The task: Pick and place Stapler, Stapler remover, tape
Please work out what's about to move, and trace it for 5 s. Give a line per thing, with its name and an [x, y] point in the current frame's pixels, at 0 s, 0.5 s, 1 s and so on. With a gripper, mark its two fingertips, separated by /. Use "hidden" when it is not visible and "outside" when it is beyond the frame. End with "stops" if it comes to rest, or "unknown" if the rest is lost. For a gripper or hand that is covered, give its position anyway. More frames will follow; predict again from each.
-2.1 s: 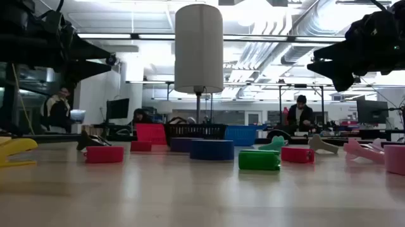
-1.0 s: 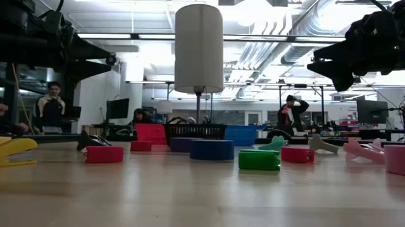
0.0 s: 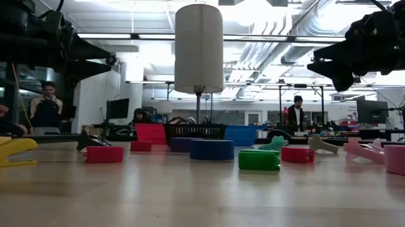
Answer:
robot's right gripper: [314, 57]/[308, 69] [314, 57]/[308, 68] [311, 61]/[307, 68] [308, 64]/[306, 69] [308, 56]/[307, 63] [286, 55]/[290, 64] [283, 84]/[291, 94] [306, 110]/[314, 116] [316, 124]/[320, 129] [328, 136]/[326, 138] [326, 154]/[323, 152]

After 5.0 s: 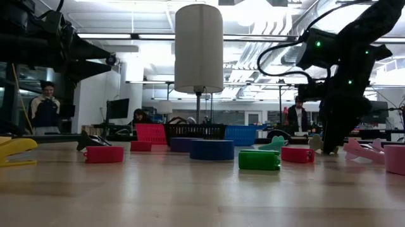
beige staple remover: [323, 145] [323, 145] [318, 143] [291, 134] [265, 126] [244, 119] [244, 120] hidden hidden hidden hidden
robot's right gripper: [326, 154]/[323, 152] [318, 156]/[317, 154] [314, 155]/[315, 154] [275, 124]/[278, 126] [242, 111]/[248, 114] [236, 121]/[242, 124] [237, 122]/[244, 125] [232, 119]/[243, 125] [241, 110]/[251, 115] [264, 109]/[271, 113] [276, 119]/[277, 124]

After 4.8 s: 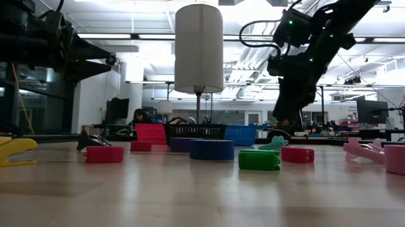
teal staple remover: [273, 146] [273, 146] [273, 146] [273, 146] [273, 146] [273, 146] [278, 141] [281, 142] [282, 146] stops
robot's right gripper: [274, 118]/[278, 122] [278, 123]/[279, 127] [279, 122]/[280, 126] [267, 128]/[277, 133] [269, 127]/[280, 130] [259, 139]/[270, 142] [269, 145]/[278, 143] [272, 135]/[279, 134] [276, 140]/[288, 139] [277, 146]/[287, 145] [285, 146]/[293, 145]

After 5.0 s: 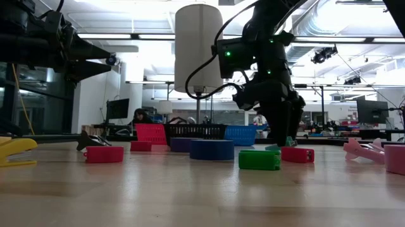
teal staple remover: [282, 146] [280, 146] [278, 146] [270, 120] [256, 104] [252, 111] [251, 119] [246, 119] [244, 120] stops
robot's right gripper: [285, 146]/[293, 145] [286, 152]/[293, 151] [288, 152]/[290, 151] [274, 122]/[278, 124] [254, 105]/[259, 107] [252, 112]/[257, 114] [248, 119]/[252, 122] [241, 120]/[245, 123] [239, 120]/[244, 124] [239, 120]/[245, 124] [237, 118]/[248, 127]

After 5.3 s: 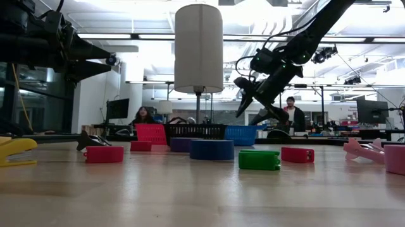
robot's right gripper: [236, 117]/[247, 126] [238, 115]/[249, 124] [247, 112]/[258, 121] [260, 111]/[272, 117] [270, 114]/[284, 120] [284, 125]/[300, 130] [312, 131]/[331, 132] [323, 131]/[354, 132] [343, 130]/[388, 133] [351, 154]/[396, 153] [345, 158]/[381, 157]

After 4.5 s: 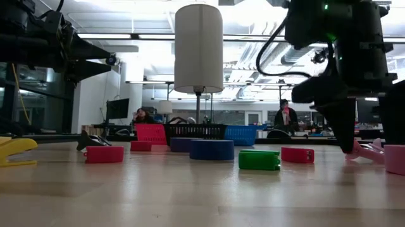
pink staple remover: [367, 151] [369, 151] [371, 151] [322, 139] [258, 118] [251, 114] [248, 115] [248, 113] [248, 115] hidden hidden
robot's right gripper: [351, 154]/[396, 153] [345, 158]/[381, 157] [356, 158]/[372, 157] [293, 145]/[302, 147] [250, 116]/[256, 119] [244, 105]/[248, 108] [242, 112]/[245, 114] [244, 114]/[247, 115] [240, 117]/[243, 120] [241, 116]/[247, 121] [238, 111]/[247, 118]

